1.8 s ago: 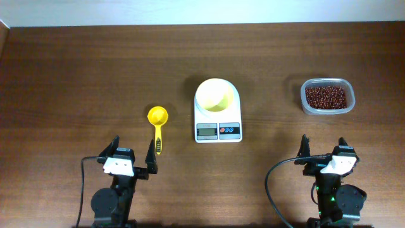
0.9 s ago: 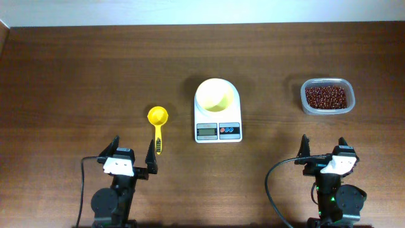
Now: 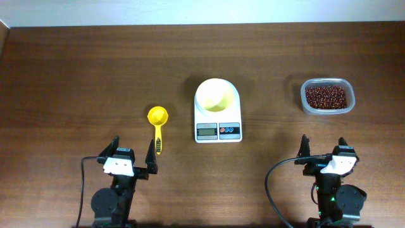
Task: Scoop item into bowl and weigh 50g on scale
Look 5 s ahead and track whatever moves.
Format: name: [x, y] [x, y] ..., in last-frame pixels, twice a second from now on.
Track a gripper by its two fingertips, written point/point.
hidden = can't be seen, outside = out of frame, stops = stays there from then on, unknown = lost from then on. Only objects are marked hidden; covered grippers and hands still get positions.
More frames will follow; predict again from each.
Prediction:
robot's left gripper: [119, 137]/[152, 141] [119, 137]/[152, 141] [119, 137]/[152, 141] [119, 137]/[152, 141] [114, 135]/[149, 138] [112, 117]/[147, 120] [112, 96]/[146, 96] [124, 103]/[154, 102] [130, 110]/[158, 108] [128, 111]/[155, 111] [134, 118]/[161, 119]

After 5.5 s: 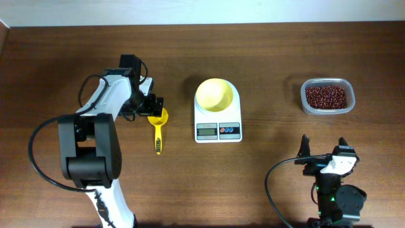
yellow measuring scoop: [158, 125] [158, 125] [158, 123] [158, 122] [158, 111] [158, 100] [162, 93] [165, 90] [170, 92] [178, 94] [178, 94]
robot's left gripper: [134, 115]/[161, 115] [134, 117]/[161, 118] [142, 117]/[154, 117] [148, 117]/[150, 117] [149, 121]/[149, 121] [145, 96]/[145, 96] [154, 86]/[154, 86] [155, 87]/[155, 87] [163, 90]/[163, 90] stops
robot's right gripper: [305, 135]/[340, 138] [305, 135]/[340, 138] [305, 135]/[340, 138] [305, 135]/[340, 138] [305, 135]/[340, 138] [305, 135]/[340, 138] [305, 135]/[340, 138] [305, 135]/[340, 138] [305, 135]/[340, 138] [306, 133]/[341, 135] [309, 123]/[346, 124]

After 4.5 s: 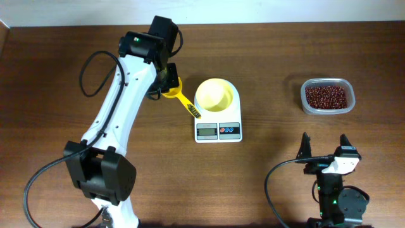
yellow measuring scoop: [178, 94] [178, 94] [179, 92] [182, 85] [184, 80] [193, 79] [214, 85] [225, 87] [230, 88] [238, 92] [245, 94]
robot's left gripper: [161, 90]/[161, 90] [161, 90]/[161, 90] [162, 90]/[162, 90] [165, 83]/[165, 83] [166, 83]/[166, 83] [171, 84]/[171, 84] [200, 93]/[200, 93] [207, 96]/[207, 96] [210, 96]/[210, 96] [219, 101]/[220, 100] [227, 104]/[229, 102]
robot's right gripper: [306, 133]/[341, 135] [309, 123]/[346, 124] [270, 111]/[291, 107] [264, 106]/[275, 111] [263, 106]/[271, 110] [248, 106]/[256, 107] [248, 104]/[257, 105] [249, 103]/[259, 104] [249, 101]/[260, 101] [250, 96]/[261, 97] [251, 93]/[259, 99]

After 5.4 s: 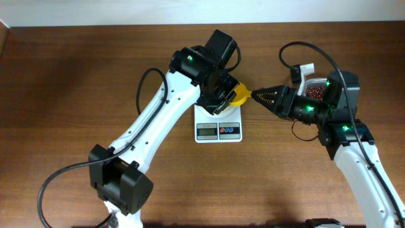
yellow measuring scoop: [247, 94] [246, 93] [245, 93] [250, 93] [252, 93] [252, 94] [258, 92] [299, 96] [330, 93] stops
robot's left gripper: [229, 105]/[231, 102] [230, 104]/[231, 103] [229, 103]/[229, 103] [231, 101]/[231, 101] [235, 101]/[235, 101] [224, 112]/[247, 90] [210, 110]/[238, 89] [201, 103]/[234, 93] [198, 105]/[218, 101] [217, 113]/[217, 113] [222, 136]/[222, 136]
robot's right gripper: [253, 94]/[258, 98] [256, 95]/[256, 95] [255, 94]/[257, 96] [255, 93]/[258, 95] [257, 94]/[257, 94] [257, 94]/[257, 94] [262, 94]/[262, 94] [298, 97]/[298, 97] [334, 105]/[334, 105] [332, 102]/[332, 102] [332, 102]/[332, 102]

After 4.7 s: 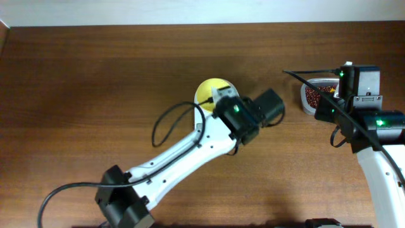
robot's left gripper: [225, 128]/[225, 128] [225, 135]/[225, 135] [222, 137]/[222, 137] [221, 131]/[221, 131] stops

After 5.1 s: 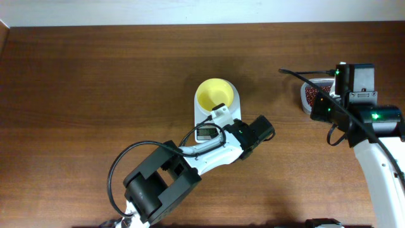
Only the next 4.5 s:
robot's left gripper: [222, 128]/[222, 128] [222, 128]/[222, 128] [222, 128]/[222, 128] [221, 128]/[221, 128] [221, 128]/[221, 128] [221, 128]/[221, 128] [222, 129]/[222, 129] [221, 131]/[221, 131] [198, 119]/[226, 136] [179, 107]/[205, 128]

